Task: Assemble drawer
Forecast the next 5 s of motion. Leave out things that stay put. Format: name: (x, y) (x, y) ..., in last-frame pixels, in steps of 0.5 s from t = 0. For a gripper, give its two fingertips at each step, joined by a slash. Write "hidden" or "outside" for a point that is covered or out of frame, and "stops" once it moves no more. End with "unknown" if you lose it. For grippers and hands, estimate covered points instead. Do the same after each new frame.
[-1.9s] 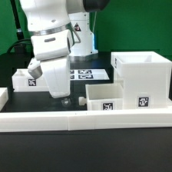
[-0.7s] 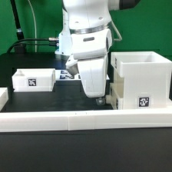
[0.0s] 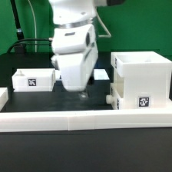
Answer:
gripper: (86, 98)/(90, 85) (66, 79)/(74, 69) (56, 77)/(65, 67) (44, 68)/(62, 61) (37, 67)/(60, 62) (39, 66)/(62, 63) (40, 68)/(64, 64) (43, 71)/(67, 68) (44, 73)/(67, 71) (39, 81)/(61, 79) (42, 82)/(60, 81)

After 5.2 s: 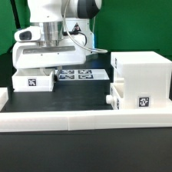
white drawer with knob: (34, 80) (34, 81) (41, 74) (47, 72) (52, 73) (56, 74) (61, 77) (71, 79) (83, 80) (87, 81) (91, 82)
gripper: (47, 82)/(54, 81) (50, 81)/(51, 81) (59, 73)/(60, 73) (59, 69)/(61, 69) (58, 70)/(59, 70) (56, 71)/(56, 70) (57, 72)/(57, 72) (62, 75)/(62, 75) (73, 77)/(73, 76) (78, 78)/(78, 77) (79, 79)/(79, 79)

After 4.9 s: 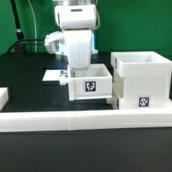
white drawer with knob: (89, 82) (95, 83) (98, 83) (100, 83) (101, 83) (101, 83) (104, 82) (109, 82) (111, 82) stops
gripper: (78, 79)/(78, 78) (85, 80)/(85, 79) (84, 80)/(84, 79) (89, 79)/(89, 79) (89, 80)/(89, 79) (91, 79)/(90, 79) (91, 80)/(91, 79) (98, 79)/(97, 79) (99, 79)/(96, 74) (88, 66)/(84, 60) (73, 67)/(70, 61)

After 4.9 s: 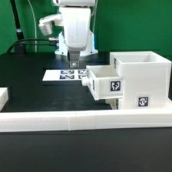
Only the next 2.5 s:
white drawer with knob: (110, 82) (110, 82) (111, 82) (113, 81) (122, 81) (132, 81)
gripper: (73, 67)/(70, 60) (76, 74)/(71, 66) (73, 76)/(69, 68) (70, 81)/(65, 72) (86, 83)/(82, 72) (102, 82)/(99, 71)

